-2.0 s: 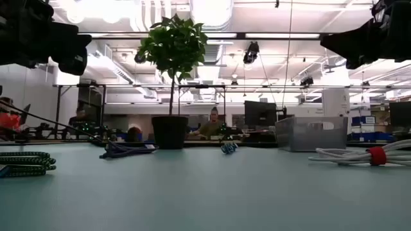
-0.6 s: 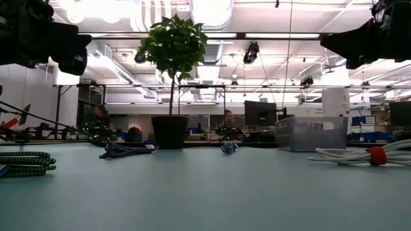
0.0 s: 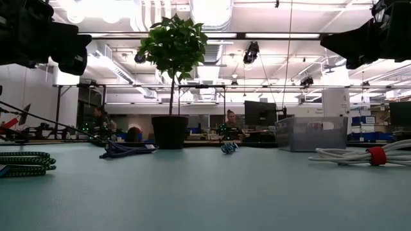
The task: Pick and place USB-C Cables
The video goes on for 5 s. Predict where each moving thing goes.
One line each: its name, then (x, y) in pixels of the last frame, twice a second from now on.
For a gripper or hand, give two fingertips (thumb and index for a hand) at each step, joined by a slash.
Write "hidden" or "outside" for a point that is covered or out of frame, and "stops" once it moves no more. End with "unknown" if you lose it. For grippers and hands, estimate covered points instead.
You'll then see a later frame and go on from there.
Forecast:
robot's left gripper: (89, 40)/(79, 34) (89, 40)/(79, 34) (89, 40)/(79, 34) (89, 40)/(79, 34) (89, 40)/(79, 34) (89, 23)/(79, 16) (86, 5)/outside (95, 11)/(91, 4) (97, 16)/(94, 9) (93, 5)/outside outside
robot's right gripper: (322, 48)/(321, 49) (322, 48)/(321, 49) (322, 48)/(321, 49) (322, 47)/(321, 49) (322, 48)/(321, 49) (322, 47)/(321, 49) (322, 46)/(321, 48) (324, 21)/(323, 23) (311, 21)/(309, 23) (284, 9)/(283, 12) (275, 14)/(273, 17)

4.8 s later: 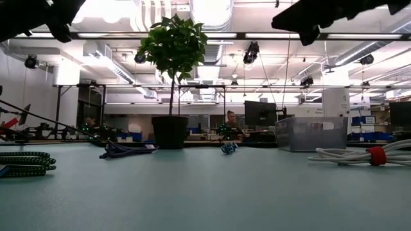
white cable with red strap: (363, 155) (363, 155) (363, 155) (363, 155) (363, 155) (363, 155) (363, 155) (363, 155) (365, 155) (338, 135) (305, 101)
robot's right gripper: (275, 18)/(274, 21) (287, 10)/(285, 14) (327, 49)/(326, 52) (332, 51)/(331, 55) (375, 65)/(372, 67) (377, 87)/(372, 90) (374, 116)/(357, 118) (400, 154)/(381, 151) (393, 166)/(386, 165) (355, 139)/(353, 139) (306, 98)/(306, 99)

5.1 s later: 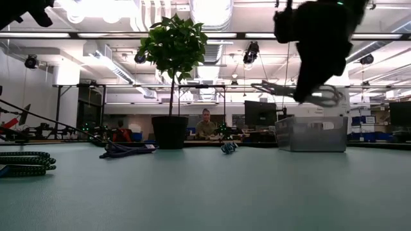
white cable with red strap: (298, 94) (288, 65) (297, 80) (304, 98) (302, 109) (300, 116) (299, 117) (298, 118) (297, 119) (299, 124) (302, 129)
robot's right gripper: (302, 92)/(303, 93) (290, 69)/(292, 69) (296, 84)/(297, 84) (303, 102)/(305, 101) (301, 115)/(303, 115) (300, 119)/(302, 119) (300, 119)/(302, 119) (300, 119)/(301, 119) (296, 119)/(298, 118) (298, 128)/(300, 128) (298, 135)/(300, 135)

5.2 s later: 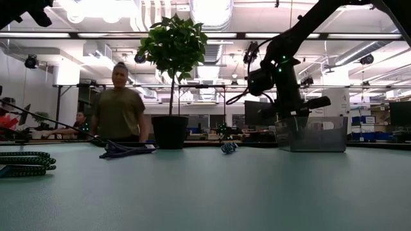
human hand: outside outside outside outside (46, 142)/(60, 141) (40, 142)/(59, 141) (32, 142)/(57, 142) (33, 142)/(49, 141) (44, 142)/(60, 141) stops
robot's left gripper: outside outside outside outside outside outside outside outside outside (97, 2)/outside (125, 30)/(123, 21)
robot's right gripper: (299, 139)/(300, 138) (298, 140)/(299, 139) (297, 140)/(299, 139) (297, 140)/(299, 139) (297, 140)/(299, 139) (295, 140)/(302, 138) (295, 139)/(302, 138) (294, 125)/(301, 124) (285, 87)/(290, 87) (276, 90)/(277, 90) (262, 63)/(262, 63)

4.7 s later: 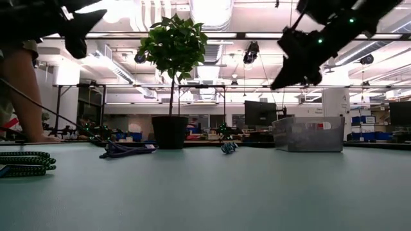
purple bundled cable: (128, 150) (128, 150) (128, 150) (128, 150) (128, 150) (128, 150) (126, 150) (138, 111) (153, 63) (168, 15) (179, 6)
robot's left gripper: (109, 15)/(106, 5) (134, 41)/(133, 31) (158, 73)/(161, 64) (136, 124)/(144, 122) (136, 132)/(144, 131) (130, 144)/(137, 144) (125, 153)/(132, 154) (128, 151)/(128, 151) (156, 67)/(156, 67) outside outside
robot's right gripper: (270, 83)/(270, 83) (263, 64)/(263, 64) (260, 55)/(260, 55) (261, 58)/(261, 58) (261, 60)/(261, 60) (264, 80)/(264, 80) (260, 74)/(260, 74) (254, 54)/(254, 54) (252, 49)/(252, 49) outside outside

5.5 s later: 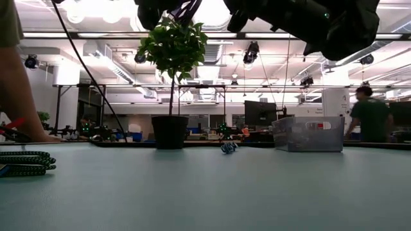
purple bundled cable: (188, 8) (204, 25) (263, 54) (297, 67) (301, 77) (293, 91) (294, 103) (297, 113) (299, 117) stops
robot's left gripper: outside outside (184, 2)/outside (177, 2)/outside (175, 10)/(178, 10) (172, 21)/(173, 24) stops
robot's right gripper: outside outside (256, 54)/(256, 55) (288, 71)/(290, 71) (294, 82)/(295, 83) (282, 97)/(283, 97) (301, 109)/(302, 109) (298, 116)/(299, 115) (300, 120)/(301, 120) stops

